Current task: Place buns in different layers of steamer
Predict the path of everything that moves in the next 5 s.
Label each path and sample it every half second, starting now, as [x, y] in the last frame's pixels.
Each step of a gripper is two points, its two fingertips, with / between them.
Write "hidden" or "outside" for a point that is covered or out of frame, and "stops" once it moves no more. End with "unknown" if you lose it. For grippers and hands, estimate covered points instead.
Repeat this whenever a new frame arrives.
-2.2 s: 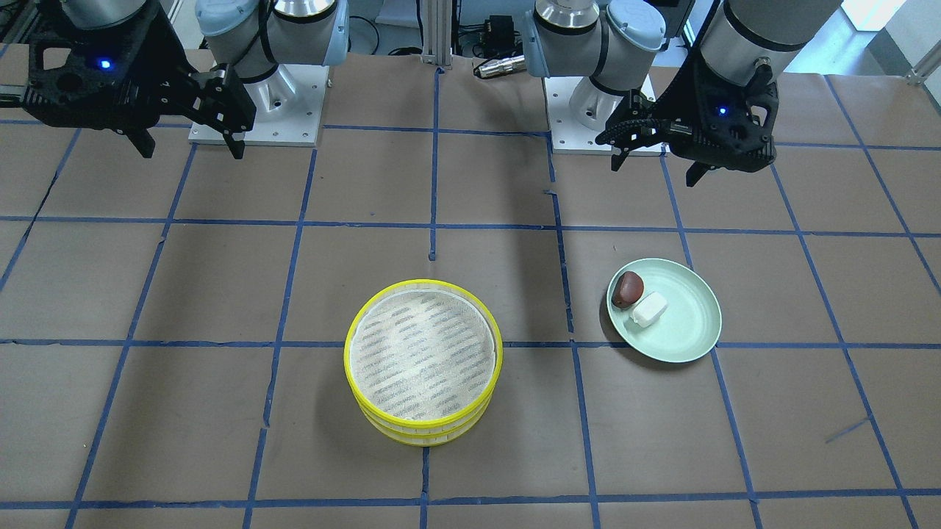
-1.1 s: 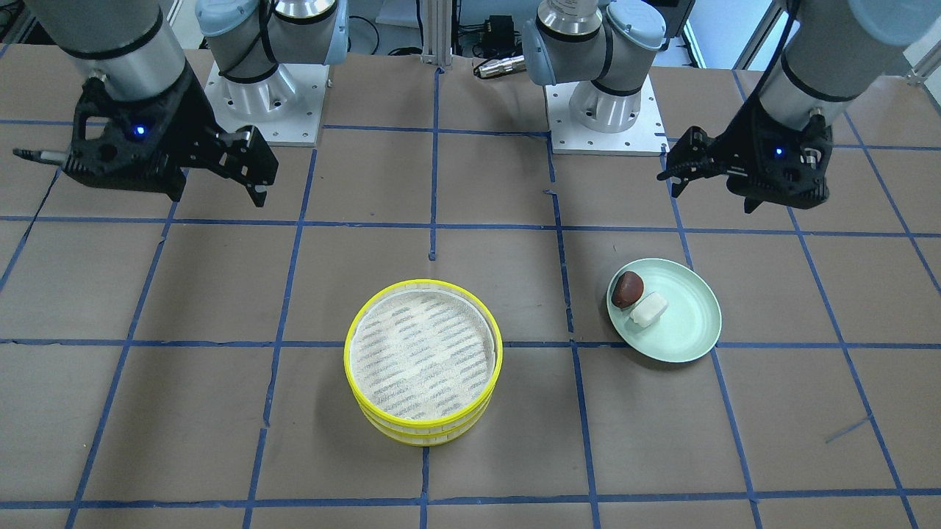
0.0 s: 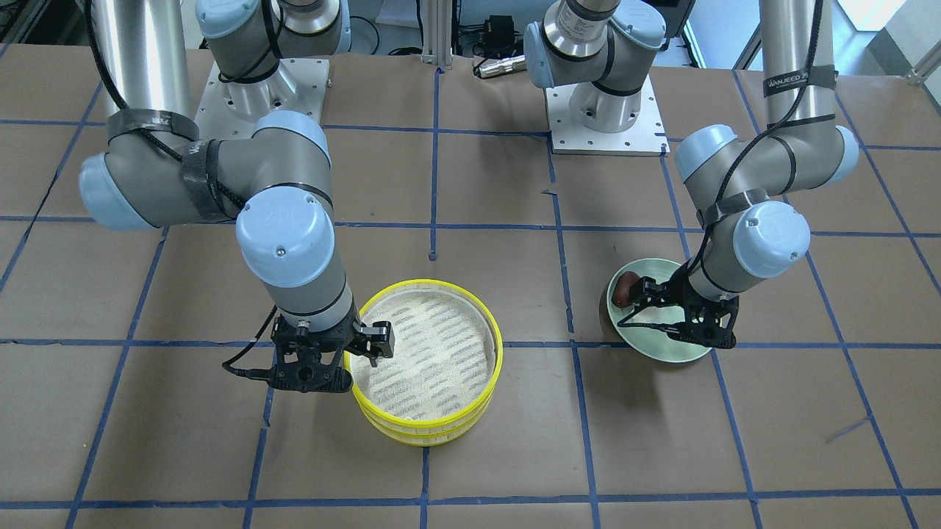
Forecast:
yellow-rimmed steamer layer: [423, 357] [422, 360] [370, 335] [285, 291] [199, 246] [176, 235] [206, 251] [331, 316] [412, 363] [427, 371] [425, 367]
robot's left gripper: [686, 316]/[637, 307] [669, 315]/[645, 313] [670, 325]/[666, 325] [626, 322]/[621, 322] [496, 350]/[493, 351] [452, 374]/[432, 380] [519, 372]/[462, 374] [667, 324]/[610, 318] [692, 293]/[645, 286] [674, 291]/[630, 285] [662, 291]/[626, 288]
robot's right gripper: [375, 358]/[316, 356] [363, 359]/[335, 357] [338, 333]/[332, 332] [209, 293]/[202, 292] [75, 233]/[68, 232] [73, 220]/[65, 220] [90, 226]/[82, 225] [248, 298]/[242, 297] [352, 356]/[347, 355] stops

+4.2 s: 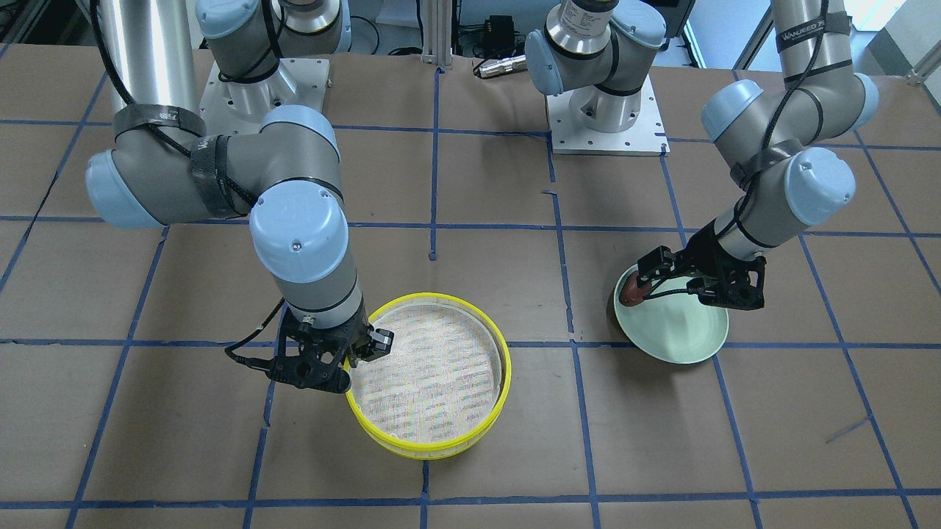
brown bun: [635, 288] [635, 288] [635, 288] [646, 291] [660, 292] [631, 290] [529, 292] [495, 311] [471, 332] [449, 351] [450, 351]
robot's left gripper: [685, 290]/[640, 285] [669, 292]/[627, 287] [650, 292]/[627, 290] [644, 295]/[641, 295] [675, 286]/[671, 286] [642, 285]/[638, 286] [537, 287]/[533, 287] [452, 336]/[448, 336] [464, 342]/[422, 346] [523, 342]/[463, 343] [648, 254]/[586, 248]
robot's right gripper: [354, 359]/[349, 358] [354, 354]/[349, 353] [351, 353]/[346, 352] [351, 349]/[345, 348] [356, 346]/[350, 345] [343, 331]/[296, 324] [249, 235]/[171, 229] [235, 188]/[152, 186] stops

